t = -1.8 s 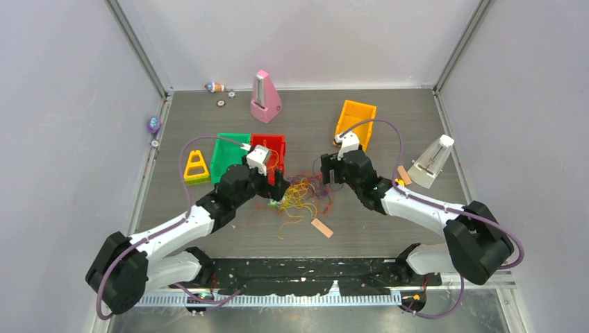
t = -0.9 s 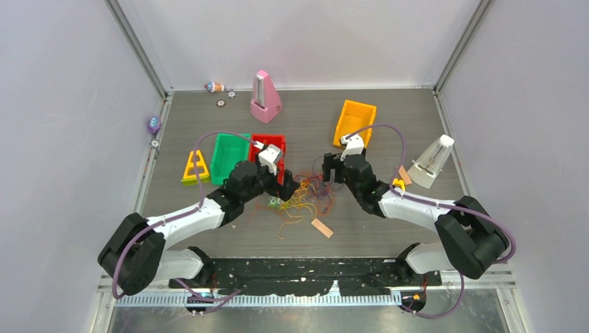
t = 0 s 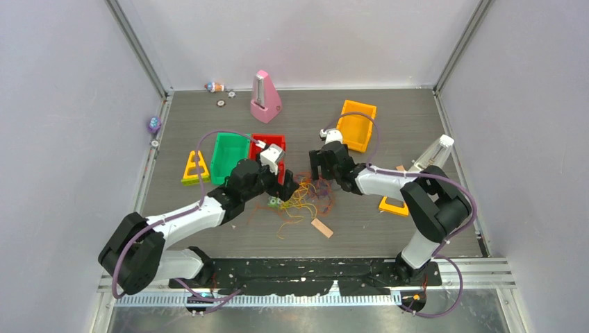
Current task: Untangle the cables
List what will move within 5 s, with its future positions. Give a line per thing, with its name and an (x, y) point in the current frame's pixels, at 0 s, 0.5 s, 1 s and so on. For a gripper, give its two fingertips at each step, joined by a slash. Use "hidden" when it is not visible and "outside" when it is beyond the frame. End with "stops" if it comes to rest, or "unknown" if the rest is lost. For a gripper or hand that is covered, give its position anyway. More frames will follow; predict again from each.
yellow cable: (296, 201) (296, 201) (298, 201) (299, 201) (306, 197) (315, 196) (315, 196) (313, 198) stops
purple cable: (318, 187) (318, 188) (325, 188) (328, 188) (332, 185) (341, 185) (342, 189) (342, 197) stops
orange cable: (299, 196) (299, 196) (301, 197) (303, 198) (308, 196) (314, 197) stops
robot's left gripper: (280, 171)/(299, 184) (281, 172)/(300, 184) (290, 176)/(307, 187) (305, 185)/(309, 187) (294, 181)/(294, 181) (286, 175)/(296, 180) (283, 174)/(303, 180) (300, 172)/(317, 177) (320, 174)/(330, 179) (318, 187)/(325, 191) (328, 188)/(329, 188)
robot's right gripper: (314, 170)/(335, 165) (314, 172)/(321, 171) (323, 166)/(324, 166) (321, 166)/(321, 166) (337, 164)/(338, 164) (342, 164)/(343, 164) (334, 170)/(351, 171) (340, 186)/(349, 186) (338, 185)/(344, 185) stops

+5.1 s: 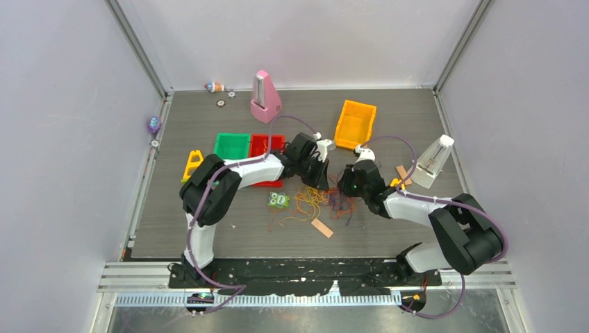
yellow cable: (310, 201) (306, 190) (291, 181) (274, 181) (279, 182) (285, 182) (303, 179) (321, 176) (334, 176) (351, 175) (371, 177)
purple cable: (341, 200) (345, 193) (342, 192) (329, 194) (325, 195) (322, 195) (324, 192) (327, 190) (330, 189) (337, 188) (359, 191)
orange cable: (315, 201) (318, 200) (317, 199) (309, 200) (303, 203) (300, 204) (302, 199) (305, 195) (302, 189) (299, 183) (300, 180)
robot's left gripper: (328, 188)/(329, 189) (289, 147)/(290, 147) (216, 135)/(217, 135) (232, 139)/(232, 139) (278, 137)/(278, 137) (298, 140)/(298, 140) (265, 152)/(286, 156) (271, 196)/(290, 201) (271, 216)/(276, 217) (231, 173)/(232, 173) (205, 170)/(206, 170)
robot's right gripper: (339, 184)/(343, 184) (364, 184)/(365, 184) (389, 183)/(389, 184) (353, 177)/(374, 181) (296, 192)/(312, 177) (284, 182)/(289, 175) (332, 149)/(332, 149) (343, 162)/(343, 162) (343, 163)/(344, 163) (389, 168)/(390, 169) (403, 163)/(415, 176)

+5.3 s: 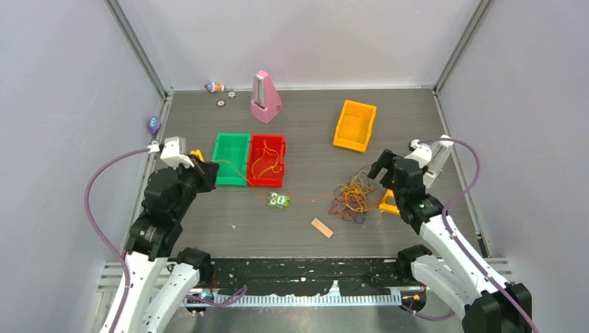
yellow cable: (355, 194) (354, 199) (360, 187) (361, 179) (358, 173) (376, 162) (393, 166) (412, 167) (426, 168) (392, 163) (360, 149)
purple cable: (352, 202) (351, 204) (352, 193) (356, 186) (357, 179) (372, 172) (390, 173) (406, 174) (419, 176) (390, 172) (360, 157)
orange cable: (297, 191) (288, 179) (279, 170) (286, 169) (294, 168) (302, 163) (304, 165) (324, 167) (360, 170) (360, 167) (343, 166)
robot's left gripper: (216, 163)/(217, 163) (202, 146)/(203, 146) (169, 152)/(170, 152) (184, 162)/(203, 156) (232, 162)/(260, 165) (186, 171)/(215, 161) (179, 188)/(199, 168) (187, 192)/(203, 171) (178, 199)/(193, 175) (228, 163)/(250, 157) (274, 155)/(292, 164)
robot's right gripper: (374, 165)/(398, 175) (353, 188)/(376, 195) (372, 183)/(373, 184) (376, 166)/(377, 167) (359, 163)/(360, 163) (389, 149)/(390, 149) (412, 157)/(413, 157) (433, 161)/(434, 161) (449, 168)/(450, 169) (397, 153)/(398, 153) (369, 127)/(370, 127)

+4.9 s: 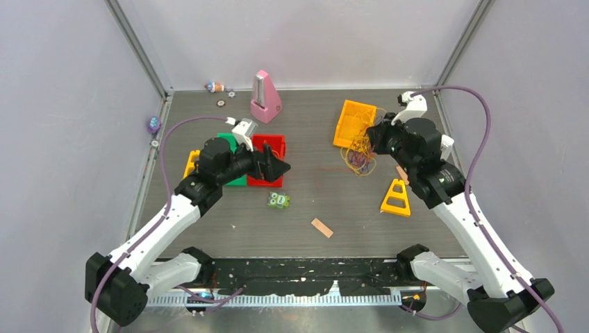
yellow cable: (360, 151) (362, 139) (360, 132) (353, 134) (350, 135) (349, 136) (348, 136) (351, 152) (357, 170) (293, 195) (288, 201)
purple cable: (360, 159) (363, 149) (360, 145) (352, 151) (349, 154) (348, 154) (347, 155) (346, 165) (348, 177) (299, 188) (296, 193)
orange cable: (342, 167) (347, 161) (351, 153) (351, 148) (349, 147) (348, 147) (346, 147) (340, 157) (320, 174) (280, 195) (264, 204)
robot's left gripper: (270, 157)/(289, 164) (302, 154)/(315, 168) (319, 142)/(332, 156) (331, 128)/(342, 145) (321, 134)/(331, 149) (321, 133)/(327, 145) (328, 131)/(333, 141) (322, 145)/(322, 146) (284, 168)/(284, 168) (264, 184)/(264, 184) (252, 190)/(252, 190)
robot's right gripper: (370, 129)/(371, 129) (367, 121)/(368, 121) (370, 108)/(372, 108) (361, 115)/(362, 114) (357, 117)/(358, 117) (356, 118)/(357, 117) (355, 118)/(356, 118) (369, 130)/(370, 130) (378, 154)/(388, 157) (349, 176)/(372, 178) (299, 214)/(318, 202)

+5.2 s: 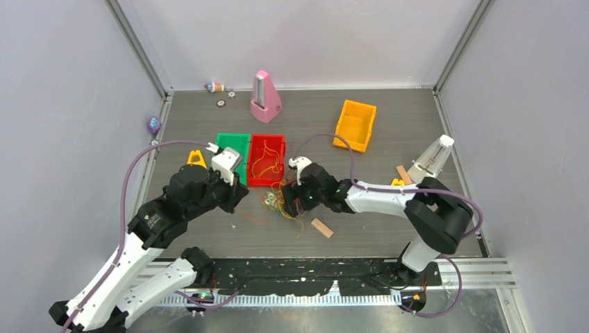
yellow cable: (288, 202) (318, 180) (330, 177) (344, 180) (353, 176) (354, 162) (353, 154) (352, 151) (354, 152) (347, 171) (334, 195)
purple cable: (297, 195) (335, 175) (352, 175) (364, 176) (371, 170) (370, 154) (368, 144) (367, 141) (371, 144) (363, 165) (346, 187)
orange cable: (259, 207) (260, 188) (272, 182) (283, 177) (297, 175) (314, 174) (320, 169) (322, 163) (317, 162) (295, 170) (266, 181)
robot's left gripper: (248, 189)/(248, 190) (211, 177)/(212, 177) (179, 170)/(180, 169) (195, 169)/(196, 169) (230, 173)/(243, 178) (277, 167)/(296, 183) (314, 158)/(330, 176) (329, 156)/(341, 168) (329, 168)/(330, 168) (283, 150)/(284, 150) (274, 162)/(275, 162)
robot's right gripper: (287, 208)/(307, 196) (342, 181)/(343, 181) (390, 179)/(391, 179) (378, 187)/(380, 187) (379, 168)/(381, 168) (377, 155)/(378, 155) (372, 144)/(373, 144) (371, 143)/(372, 144) (376, 142)/(377, 142) (377, 169)/(379, 169) (344, 185)/(369, 184)

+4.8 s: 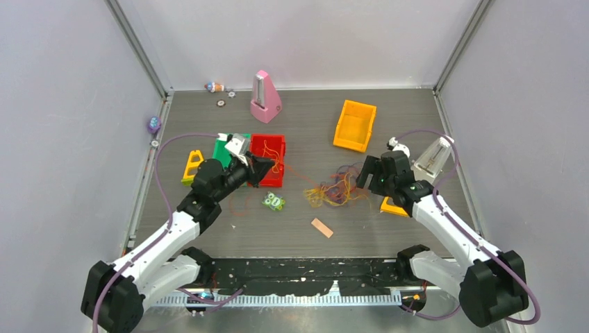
yellow cable: (331, 194) (338, 198) (345, 201) (355, 204) (358, 202) stops
purple cable: (343, 186) (350, 190) (357, 193) (367, 198) stops
orange cable: (271, 183) (257, 179) (242, 174) (230, 166) (224, 173) (220, 175) (219, 169) (218, 162) (214, 143) (200, 98) (200, 90)
robot's left gripper: (273, 161)/(274, 161) (276, 158)/(276, 158) (263, 149)/(263, 149) (203, 132)/(204, 132) (210, 137)/(210, 137) (214, 169)/(215, 169) (214, 169)/(215, 169) (213, 107)/(213, 106) (207, 80)/(207, 80) (179, 30)/(180, 30) (187, 23)/(188, 23)
robot's right gripper: (357, 180)/(379, 187) (312, 181)/(334, 170) (302, 194)/(318, 187) (351, 187)/(367, 190) (336, 179)/(359, 179) (332, 175)/(355, 173) stops

